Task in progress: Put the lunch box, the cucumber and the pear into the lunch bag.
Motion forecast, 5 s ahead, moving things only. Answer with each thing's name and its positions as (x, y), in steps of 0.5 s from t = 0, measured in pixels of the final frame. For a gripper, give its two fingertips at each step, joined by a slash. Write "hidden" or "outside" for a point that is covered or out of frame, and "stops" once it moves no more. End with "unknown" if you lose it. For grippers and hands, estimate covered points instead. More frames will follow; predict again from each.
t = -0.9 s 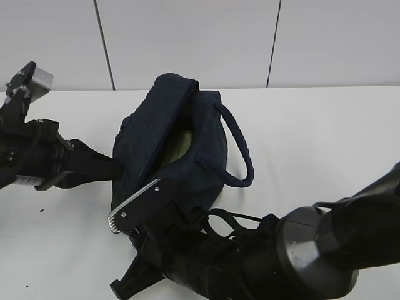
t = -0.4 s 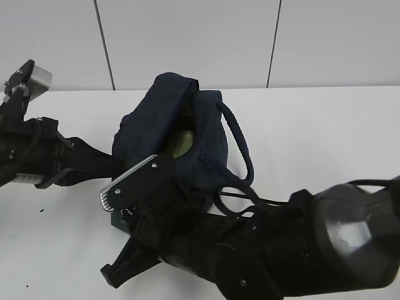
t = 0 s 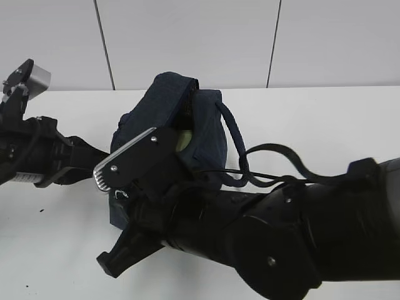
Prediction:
robot's left gripper: (120, 167)/(120, 167) (120, 167)/(120, 167) (120, 166)/(120, 166) (120, 166)/(120, 166) (121, 167)/(121, 167) (121, 169)/(121, 169) (121, 169)/(121, 169) (108, 163)/(122, 162) (93, 51)/(107, 43) (148, 85)/(160, 77) (159, 93)/(168, 89)
robot's right gripper: (121, 208)/(121, 208) (113, 186)/(114, 185) (129, 141)/(129, 141) (142, 127)/(142, 126) (164, 104)/(164, 103) (185, 77)/(185, 77) (202, 66)/(202, 66) (205, 70)/(205, 70) stops

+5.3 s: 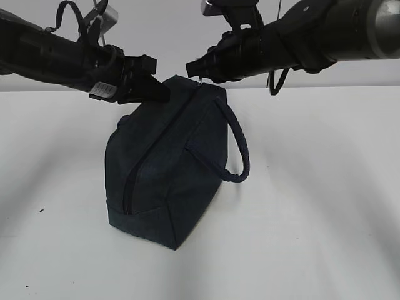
robot's left gripper: (170, 97)/(170, 97) (165, 85)/(166, 85) (164, 85)/(164, 85) (138, 91)/(154, 86) (67, 109)/(85, 107) outside outside stops
robot's right gripper: (203, 71)/(203, 71) (221, 85)/(221, 85) (224, 109)/(224, 109) (228, 92)/(246, 100) (295, 116)/(321, 116) (384, 212)/outside outside stops

